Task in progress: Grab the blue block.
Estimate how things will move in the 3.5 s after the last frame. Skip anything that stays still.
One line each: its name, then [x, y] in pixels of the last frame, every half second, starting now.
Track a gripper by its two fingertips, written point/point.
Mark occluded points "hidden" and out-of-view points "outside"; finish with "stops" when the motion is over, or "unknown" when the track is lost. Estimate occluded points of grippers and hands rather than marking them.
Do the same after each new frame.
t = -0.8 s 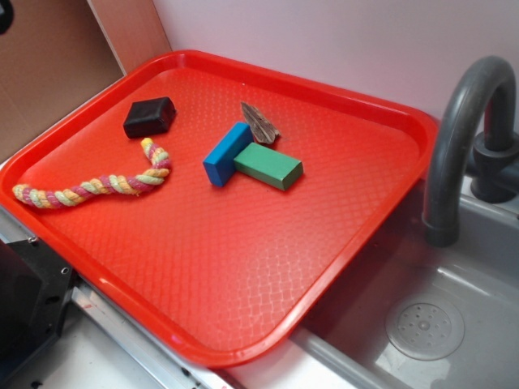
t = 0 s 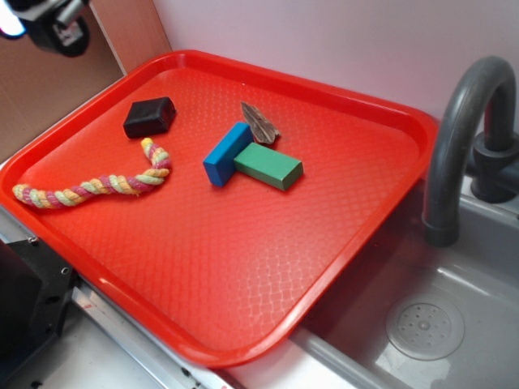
blue block: [228, 154] [228, 154] [228, 154] [228, 154] [229, 155] [237, 153] [212, 160] [165, 64]
green block: [268, 166] [268, 166] [268, 166] [271, 166] [274, 166] [282, 163] [270, 165] [268, 166]
robot's right gripper: [21, 32]/[67, 44] [102, 78]/[162, 90] [172, 110]/[227, 120] [200, 133]/[249, 145] [216, 141]/[261, 154] [228, 149]/[255, 157] [217, 141]/[240, 148] [151, 32]/[177, 31]

